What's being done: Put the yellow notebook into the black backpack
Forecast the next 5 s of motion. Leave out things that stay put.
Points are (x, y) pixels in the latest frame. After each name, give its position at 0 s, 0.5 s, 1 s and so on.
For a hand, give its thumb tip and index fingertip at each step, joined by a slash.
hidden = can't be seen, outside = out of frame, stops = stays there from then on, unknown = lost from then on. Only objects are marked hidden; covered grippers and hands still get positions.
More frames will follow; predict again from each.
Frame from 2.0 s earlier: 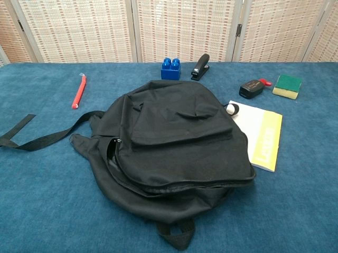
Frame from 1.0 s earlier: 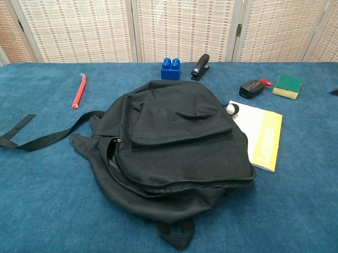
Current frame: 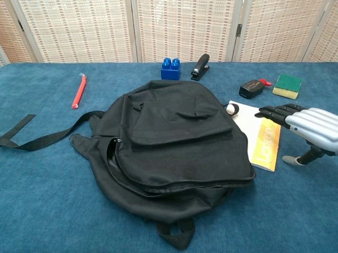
yellow and white notebook: (251, 134) (251, 134) (250, 134) (248, 132) (241, 127) (236, 123) (236, 123) (238, 123) (250, 119) (278, 98) (315, 58)
right robot hand: (283, 158)/(255, 115) (279, 154)/(253, 115) (277, 153)/(250, 118) (274, 151)/(247, 116) (265, 142)/(240, 108) (258, 133)/(240, 115) (256, 132)/(245, 121) (259, 132)/(254, 126) (275, 125)/(272, 118) (290, 114)/(288, 107) outside

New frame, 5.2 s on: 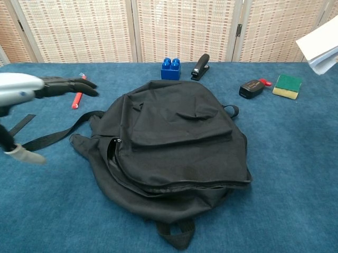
yellow and white notebook: (330, 42) (333, 52) (335, 60) (335, 63) (335, 64) (333, 54) (313, 46) (265, 71) (196, 108) (178, 134) (171, 144)
black backpack: (168, 152) (168, 152) (168, 152) (168, 152) (168, 152) (167, 151) (166, 147) (167, 138) stops
left robot hand: (44, 161)/(98, 95) (114, 183)/(163, 131) (130, 191)/(160, 157) (142, 179)/(157, 152) (152, 170)/(150, 158) (152, 151)/(144, 144) (144, 117)/(137, 109) (135, 89)/(130, 85) (135, 85)/(132, 79) (132, 87)/(130, 82) (129, 87)/(128, 82)
right robot hand: outside outside outside outside outside outside outside outside (238, 89)/(240, 67) (218, 126)/(216, 111) (209, 141)/(207, 134)

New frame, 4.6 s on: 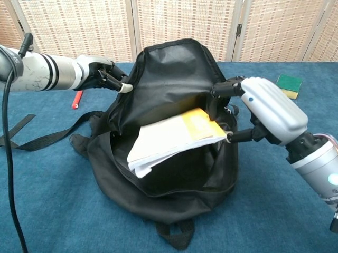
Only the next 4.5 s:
yellow and white notebook: (175, 138) (171, 146) (165, 145) (157, 145) (160, 145) (167, 140) (168, 141) (169, 142) (172, 140) hidden
black backpack: (166, 137) (166, 136) (165, 135) (165, 135) (165, 135) (165, 135) (165, 135) (165, 134) (162, 129) (166, 151)
left robot hand: (132, 87)/(130, 82) (129, 87)/(128, 81) (127, 87)/(126, 81) (127, 87)/(126, 81) (127, 87)/(126, 81) (128, 89)/(127, 82) (128, 92)/(127, 85) (124, 96)/(122, 87) (99, 86)/(102, 74) (95, 124)/(121, 84)
right robot hand: (216, 133)/(213, 120) (207, 143)/(205, 137) (199, 142)/(198, 138) (189, 142)/(189, 138) (193, 144)/(192, 140) (208, 139)/(182, 106) (234, 135)/(198, 85) (295, 123)/(260, 56) outside outside

